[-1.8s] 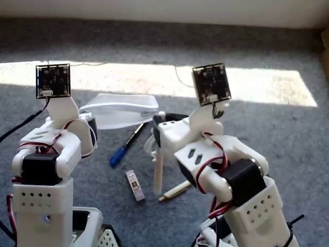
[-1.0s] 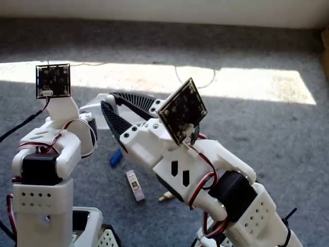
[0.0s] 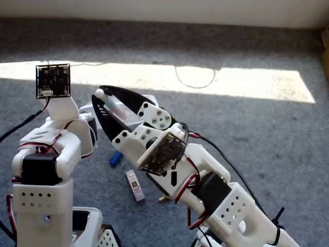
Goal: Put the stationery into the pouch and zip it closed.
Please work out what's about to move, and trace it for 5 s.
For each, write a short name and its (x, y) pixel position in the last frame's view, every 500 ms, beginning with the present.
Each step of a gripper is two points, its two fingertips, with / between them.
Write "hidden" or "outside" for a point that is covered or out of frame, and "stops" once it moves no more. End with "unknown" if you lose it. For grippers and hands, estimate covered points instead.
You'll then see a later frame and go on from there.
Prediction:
pastel pink pen: (116, 109) (119, 111) (127, 119) (127, 118) hidden hidden hidden hidden hidden hidden hidden
right gripper: (94, 96)/(101, 87) (96, 101)/(103, 92) (107, 118)/(113, 109) (109, 118)/(117, 107) (115, 119)/(129, 102) (153, 111)/(171, 98) (184, 123)/(203, 117) (203, 137)/(222, 138) (210, 144)/(227, 153) (215, 150)/(230, 165) (211, 155)/(226, 169)

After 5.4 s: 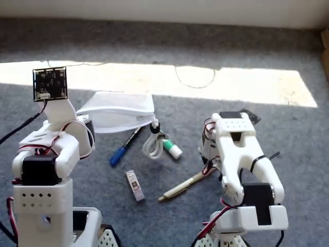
white mesh zipper pouch: (118, 112) (118, 112) (118, 112) (118, 112) (118, 112) (118, 111) (115, 108) (117, 104) (118, 100) stops
cream pen: (190, 182) (190, 183) (192, 184) (193, 180) (193, 171) (195, 156) (197, 147) (196, 137) (183, 133) (155, 117) (130, 103)
left gripper: (80, 117)/(84, 116) (80, 117)/(84, 116) (80, 117)/(84, 116) (80, 117)/(84, 116) (80, 117)/(84, 116) (79, 116)/(83, 115) (77, 111)/(81, 110) (78, 103)/(82, 102) (79, 99)/(83, 98) stops
right gripper: (208, 165)/(221, 179) (208, 166)/(215, 174) (208, 165)/(215, 173) (207, 159)/(215, 166) (207, 147)/(215, 154) (209, 128)/(218, 133) (208, 116)/(218, 119) (202, 109)/(213, 109) (183, 106)/(195, 105) (153, 94)/(166, 91) (132, 84)/(146, 79)

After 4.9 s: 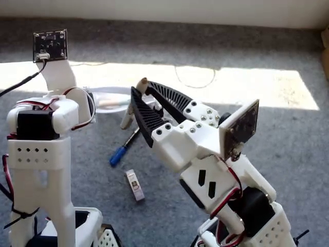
white mesh zipper pouch: (118, 100) (118, 100) (118, 100) (118, 100) (118, 100) (118, 103) (118, 103) (112, 101) (105, 99) (90, 99) (76, 102)
pastel pink pen: (118, 102) (118, 102) (118, 102) (118, 102) (118, 102) (117, 103) (117, 103) (112, 102) (104, 100) (91, 100) (77, 104)
cream pen: (132, 107) (123, 87) (125, 82) (126, 77) (127, 90) (118, 102) (118, 102) (111, 102) (103, 101) (89, 103) (76, 107)
left gripper: (79, 99)/(83, 98) (79, 99)/(83, 98) (79, 99)/(83, 98) (79, 99)/(83, 98) (79, 99)/(83, 98) (79, 100)/(83, 99) (79, 100)/(83, 99) (73, 100)/(77, 99) (65, 100)/(69, 99) (51, 103)/(55, 101) (41, 110)/(45, 108)
right gripper: (133, 87)/(147, 82) (129, 72)/(143, 66) (129, 66)/(142, 62) (129, 60)/(142, 58) (128, 72)/(139, 68) (119, 95)/(127, 91) (124, 99)/(139, 90) (128, 100)/(145, 90) (137, 102)/(155, 92) (146, 112)/(164, 104) (152, 120)/(170, 112)

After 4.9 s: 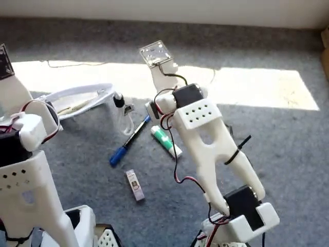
white mesh zipper pouch: (76, 102) (76, 103) (76, 103) (76, 104) (76, 104) (99, 101) (107, 102) stops
pastel pink pen: (77, 104) (77, 104) (77, 105) (77, 105) (77, 105) (101, 103) (107, 104) stops
cream pen: (76, 107) (76, 107) (76, 108) (76, 108) (76, 108) (101, 105) (107, 105) stops
green and white glue stick: (167, 142) (167, 142) (167, 142) (167, 141) (169, 138) (173, 119) (179, 91) (164, 85) (143, 85) (125, 85) (117, 85)
left gripper: (41, 110)/(45, 108) (41, 111)/(45, 109) (41, 112)/(45, 110) (41, 112)/(45, 110) (41, 112)/(45, 110) (62, 107)/(66, 105) (69, 106)/(73, 104) stops
right gripper: (152, 118)/(170, 111) (152, 126)/(169, 118) (153, 133)/(169, 126) (155, 136)/(169, 129) (158, 132)/(169, 127) (163, 107)/(174, 102) (169, 80)/(184, 75) (153, 75)/(170, 70) (132, 75)/(150, 71) (113, 75)/(132, 70) (108, 74)/(126, 68)

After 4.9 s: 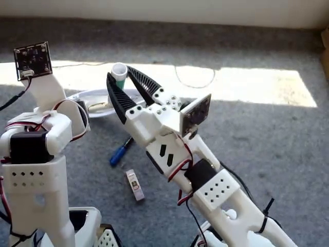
white mesh zipper pouch: (109, 102) (109, 102) (110, 104) (110, 103) (108, 105) (97, 102) (79, 101) (69, 101) stops
cream pen: (108, 105) (108, 105) (109, 106) (109, 106) (108, 107) (98, 104) (80, 104) (70, 105) stops
green and white glue stick: (118, 84) (115, 86) (116, 95) (117, 98) (112, 106) (91, 107) (72, 108) (63, 109) stops
left gripper: (70, 105)/(75, 104) (70, 106)/(75, 104) (72, 106)/(76, 105) (72, 106)/(77, 105) (70, 107)/(74, 105) (59, 108)/(63, 107) (43, 110)/(47, 108) (34, 112)/(38, 110) stops
right gripper: (109, 74)/(127, 67) (104, 77)/(122, 72) (107, 88)/(122, 81) (109, 92)/(122, 82) (119, 97)/(132, 87) (132, 89)/(147, 80) (139, 88)/(153, 80) (139, 92)/(155, 89) (140, 103)/(155, 101) (140, 113)/(155, 113) (140, 120)/(154, 122)

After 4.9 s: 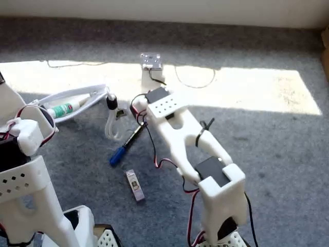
white mesh zipper pouch: (70, 103) (70, 103) (70, 103) (70, 103) (70, 103) (70, 103) (79, 103) (102, 105) (113, 105) (118, 106) (118, 106)
cream pen: (71, 106) (71, 106) (71, 106) (71, 106) (71, 106) (71, 106) (80, 106) (104, 105) (116, 105) (121, 105) (121, 105)
green and white glue stick: (63, 110) (63, 110) (63, 110) (63, 110) (63, 110) (63, 110) (71, 109) (90, 107) (101, 106) (105, 106) (105, 106)
blue and black marker: (132, 139) (132, 139) (133, 138) (135, 136) (140, 131) (144, 126) (149, 115) (155, 95) (158, 87) (159, 85) (144, 76)
small pink lead case: (135, 185) (135, 185) (135, 185) (136, 186) (137, 189) (138, 191) stops
left gripper: (35, 114)/(39, 112) (35, 114)/(39, 112) (35, 114)/(39, 112) (35, 114)/(39, 112) (35, 114)/(39, 112) (35, 114)/(39, 112) (43, 112)/(47, 110) (63, 108)/(67, 106) (74, 106)/(78, 105) (79, 106)/(83, 105) (79, 106)/(83, 105)
right gripper: (139, 120)/(154, 121) (141, 120)/(153, 122) (142, 121)/(151, 123) (143, 117)/(151, 120) (144, 109)/(152, 110) (145, 100)/(153, 101) (148, 85)/(157, 85) (154, 61)/(165, 61) (159, 49)/(171, 49) (162, 46)/(175, 45) (150, 46)/(162, 43)

